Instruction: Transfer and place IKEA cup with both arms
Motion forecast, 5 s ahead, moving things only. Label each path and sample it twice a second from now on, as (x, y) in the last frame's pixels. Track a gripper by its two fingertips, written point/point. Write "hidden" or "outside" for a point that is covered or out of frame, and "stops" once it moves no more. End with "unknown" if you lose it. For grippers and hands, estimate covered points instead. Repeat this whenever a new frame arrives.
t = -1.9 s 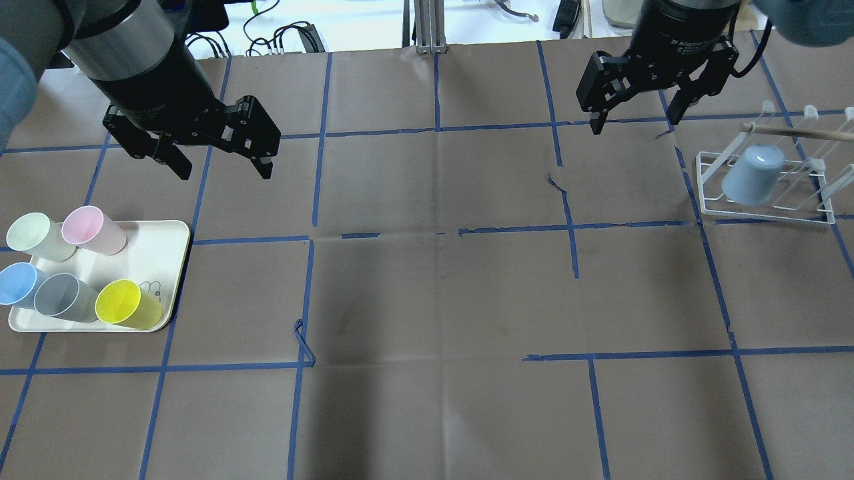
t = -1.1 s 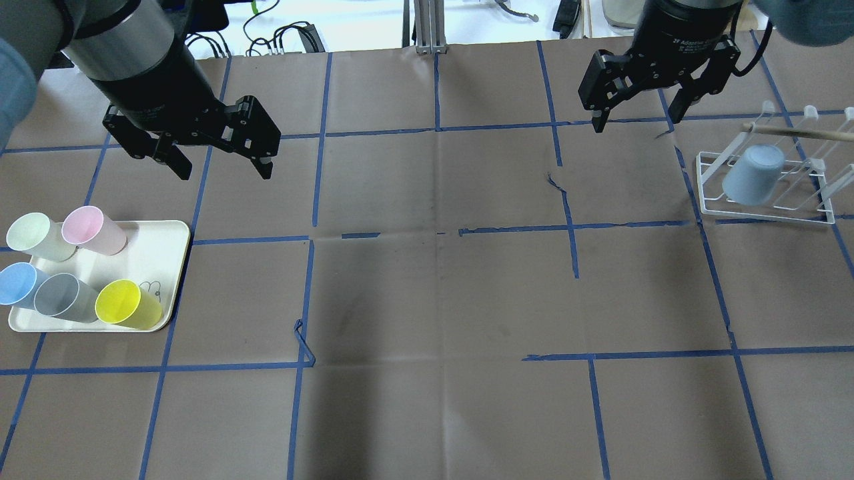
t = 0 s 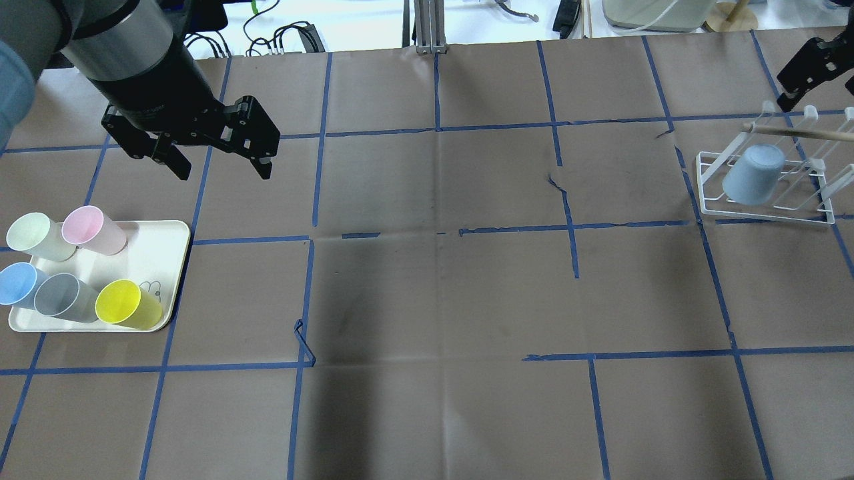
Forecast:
light blue cup: (753, 175) (753, 175) (753, 175) (753, 175) (753, 175) (761, 160) (774, 144) (771, 144) (667, 148) (538, 154) (459, 155)
robot's left gripper: (193, 175)/(265, 172) (194, 175)/(265, 172) (195, 175)/(266, 172) (194, 175)/(265, 172) (194, 175)/(265, 172) (194, 175)/(265, 172) (186, 173)/(254, 164) (147, 194)/(202, 178) (145, 222)/(175, 202) (172, 222)/(168, 196) (230, 181)/(212, 140)
robot's right gripper: (783, 106)/(846, 92) (778, 126)/(835, 113) (745, 160)/(797, 148) (732, 175)/(783, 163) (736, 171)/(776, 161) (746, 156)/(782, 147) (773, 128)/(812, 118) (763, 128)/(799, 127) (663, 125)/(679, 149) (540, 123)/(544, 160) (425, 130)/(429, 166)

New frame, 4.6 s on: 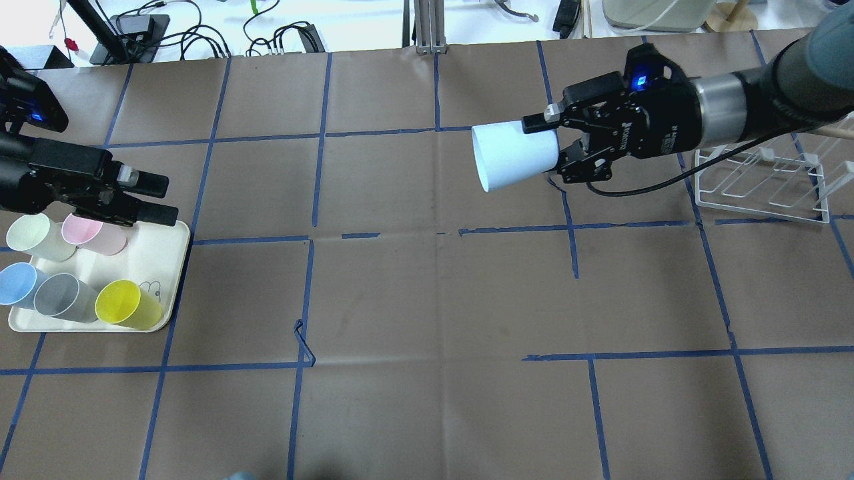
light blue cup: (515, 155) (447, 155) (379, 156) (372, 157) (373, 158) (374, 159) (374, 156) (360, 160) (284, 223) (209, 227) (145, 219)
robot's left gripper: (182, 216)/(173, 187) (241, 174)/(222, 131) (301, 150)/(285, 101) (322, 150)/(310, 101) (349, 146)/(346, 126) (357, 140)/(357, 138) (356, 136)/(356, 134) (345, 141)/(345, 140) (289, 215)/(291, 214) (212, 219)/(214, 218) (156, 215)/(158, 215)
robot's right gripper: (520, 127)/(522, 163) (409, 129)/(413, 166) (379, 133)/(385, 170) (378, 132)/(384, 170) (378, 132)/(384, 170) (383, 125)/(388, 169) (391, 114)/(397, 170) (462, 78)/(465, 140) (565, 112)/(588, 149) (654, 119)/(698, 114) (700, 97)/(741, 63)

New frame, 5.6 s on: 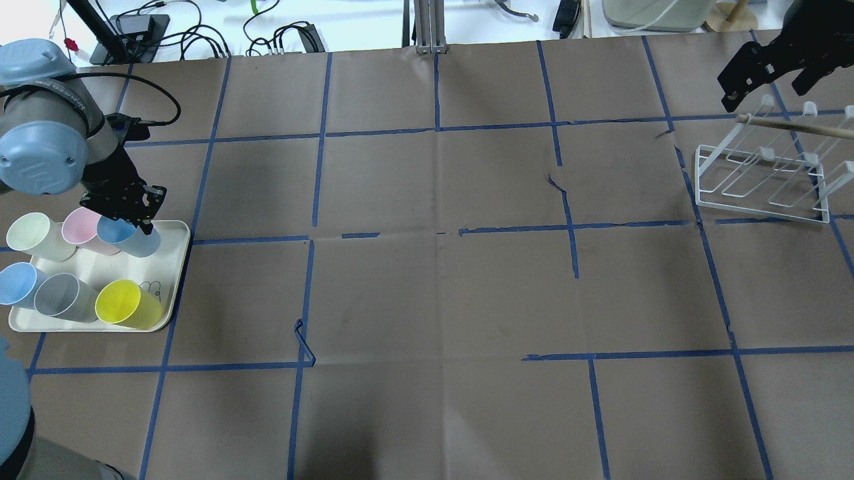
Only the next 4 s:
robot's left gripper: (150, 235)/(152, 235) (157, 246)/(159, 246) (153, 249)/(168, 248) (132, 239)/(177, 236) (143, 215)/(199, 215) (177, 195)/(244, 196) (194, 173)/(265, 176) (202, 169)/(271, 169) (200, 162)/(270, 162)
robot's right gripper: (728, 106)/(792, 91) (672, 126)/(751, 127) (607, 136)/(687, 140) (614, 132)/(692, 138) (606, 131)/(683, 139) (604, 128)/(680, 136) (600, 120)/(675, 128) stops

